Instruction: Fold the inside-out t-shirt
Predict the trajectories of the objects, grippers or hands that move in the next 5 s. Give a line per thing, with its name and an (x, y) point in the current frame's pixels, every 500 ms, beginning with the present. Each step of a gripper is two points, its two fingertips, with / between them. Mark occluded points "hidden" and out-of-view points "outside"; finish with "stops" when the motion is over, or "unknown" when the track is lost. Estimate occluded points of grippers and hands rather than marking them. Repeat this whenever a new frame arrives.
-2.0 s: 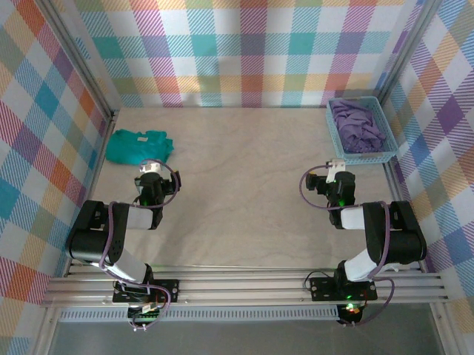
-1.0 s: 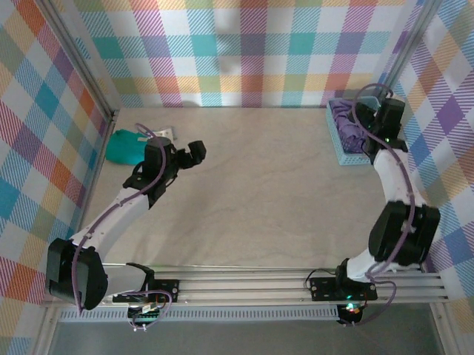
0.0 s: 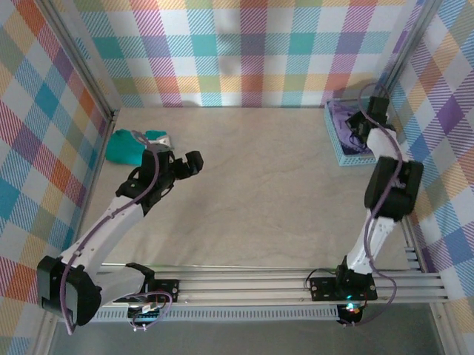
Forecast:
purple t-shirt: (355, 129) (319, 143) (283, 158) (247, 172) (247, 172) (245, 157) (234, 168) (236, 166) (236, 172) stops
robot's left gripper: (172, 164)/(197, 157) (164, 164)/(189, 155) (141, 171)/(168, 160) (191, 207)/(213, 207) (224, 223)/(237, 228) (207, 167)/(207, 167) (161, 107)/(161, 107) (161, 92)/(161, 92) (176, 162)/(199, 158) (225, 230)/(243, 240) (235, 231)/(235, 231)
robot's right gripper: (353, 123)/(353, 124) (359, 36)/(360, 37) (270, 90)/(273, 91) (265, 172)/(286, 171) (280, 204)/(291, 204) (283, 142)/(284, 142) (300, 100)/(300, 99) (284, 80)/(286, 80) (276, 154)/(294, 154) (296, 156)/(312, 160) (291, 153)/(305, 156)

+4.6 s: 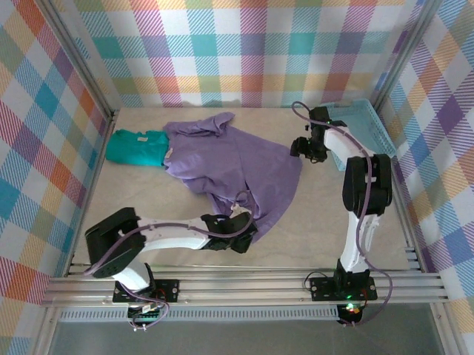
purple t-shirt: (236, 172) (231, 170) (227, 168) (224, 165) (241, 155) (247, 149) (236, 149) (224, 149) (227, 163) (227, 165) (229, 167)
robot's left gripper: (228, 231)/(244, 239) (224, 229)/(224, 229) (206, 224)/(206, 224) (203, 222)/(203, 222) (154, 129)/(155, 129) (131, 108)/(131, 108) (127, 47)/(127, 47) (172, 179)/(172, 179) (193, 205)/(211, 207) (245, 212)/(256, 224) (256, 218)/(257, 218)
robot's right gripper: (295, 154)/(311, 158) (290, 157)/(304, 160) (283, 170)/(298, 173) (287, 166)/(289, 167) (326, 87)/(327, 87) (322, 98)/(323, 98) (324, 13)/(325, 14) (306, 129)/(306, 129) (296, 161)/(306, 163) (304, 169)/(315, 172) (303, 173)/(314, 176)

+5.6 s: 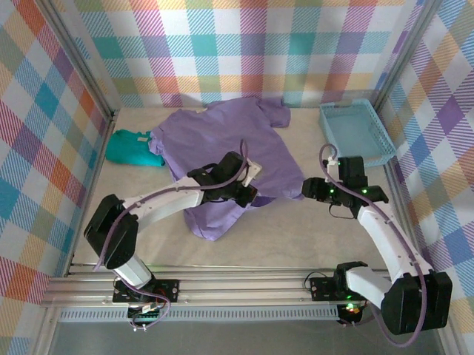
robot's left gripper: (253, 194)/(253, 194) (233, 167)/(234, 167) (230, 162)/(230, 162) (236, 161)/(236, 161) (238, 161)/(238, 161) (237, 164)/(237, 164) (237, 163)/(237, 163) (242, 153)/(242, 153) (244, 137)/(244, 137) (276, 115)/(276, 115) (265, 110)/(265, 110)
robot's right gripper: (303, 188)/(314, 190) (270, 205)/(278, 202) (244, 203)/(251, 199) (269, 216)/(270, 216) (241, 204)/(248, 198) (238, 181)/(244, 176) (232, 167)/(239, 161) (228, 158)/(235, 152) (225, 155)/(234, 148) (224, 157)/(238, 146) (227, 172)/(240, 160)

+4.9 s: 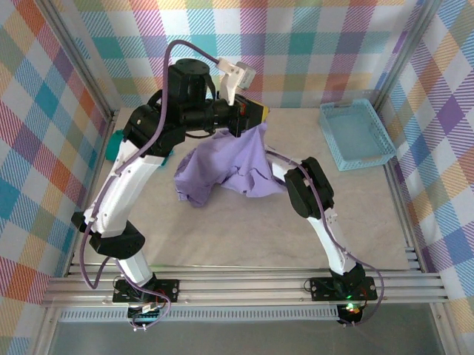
purple t-shirt: (228, 165) (225, 164) (227, 163) (216, 159) (207, 158) (225, 153) (222, 185) (248, 178) (248, 177) (243, 180) (240, 189)
robot's left gripper: (267, 111)/(267, 111) (206, 93)/(206, 93) (174, 122)/(175, 122) (142, 129)/(142, 128) (122, 127)/(122, 127) (162, 154)/(162, 154) (159, 165)/(159, 164) (174, 188)/(186, 180) (228, 174)/(230, 174) (186, 175)/(189, 173) (207, 188)/(221, 188)
robot's right gripper: (226, 171)/(239, 159) (235, 171)/(236, 170) (233, 156)/(234, 155) (249, 166)/(249, 166) (248, 171)/(248, 171) (234, 139)/(235, 138) (249, 135)/(250, 134) (261, 117)/(261, 116) (260, 120)/(260, 119) (278, 141)/(278, 140) (277, 173)/(277, 173)

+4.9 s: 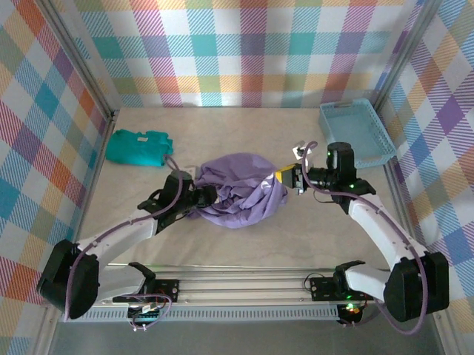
purple t-shirt: (239, 190) (243, 183) (251, 178) (261, 175) (261, 189) (260, 192) (259, 192) (258, 192) (255, 194) stops
robot's left gripper: (199, 192)/(214, 191) (226, 183)/(226, 183) (201, 115)/(201, 115) (195, 151)/(195, 151) (199, 192)/(211, 191) (218, 190)/(229, 193) (223, 189)/(233, 191) (231, 178)/(231, 178) (222, 170)/(222, 170) (214, 147)/(214, 147) (214, 155)/(214, 155)
robot's right gripper: (276, 174)/(276, 174) (280, 169)/(280, 169) (314, 115)/(315, 114) (270, 116)/(271, 116) (248, 146)/(248, 146) (246, 139)/(247, 139) (246, 139)/(247, 138) (263, 166)/(278, 160) (268, 191)/(268, 191) (252, 174)/(265, 164) (256, 192)/(256, 192)

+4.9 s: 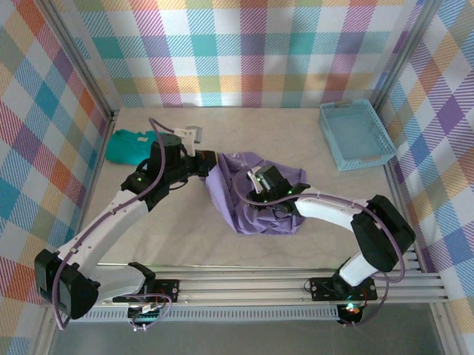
purple t-shirt: (255, 195) (256, 192) (261, 182) (259, 194) (256, 200) (256, 203) stops
robot's left gripper: (215, 155)/(215, 155) (212, 156)/(212, 156) (208, 156)/(208, 156) (213, 157)/(213, 157) (216, 161)/(216, 161) (200, 176)/(200, 176) (212, 185)/(230, 193) (235, 181)/(251, 190) (241, 182)/(241, 182) (240, 176)/(240, 176) (240, 177)/(241, 177)
robot's right gripper: (251, 197)/(256, 194) (256, 188)/(266, 184) (279, 167)/(280, 167) (298, 199)/(307, 197) (253, 201)/(266, 188) (261, 168)/(261, 167) (252, 175)/(252, 175) (253, 178)/(254, 178) (261, 178)/(261, 178) (272, 173)/(279, 170) (261, 194)/(269, 186)

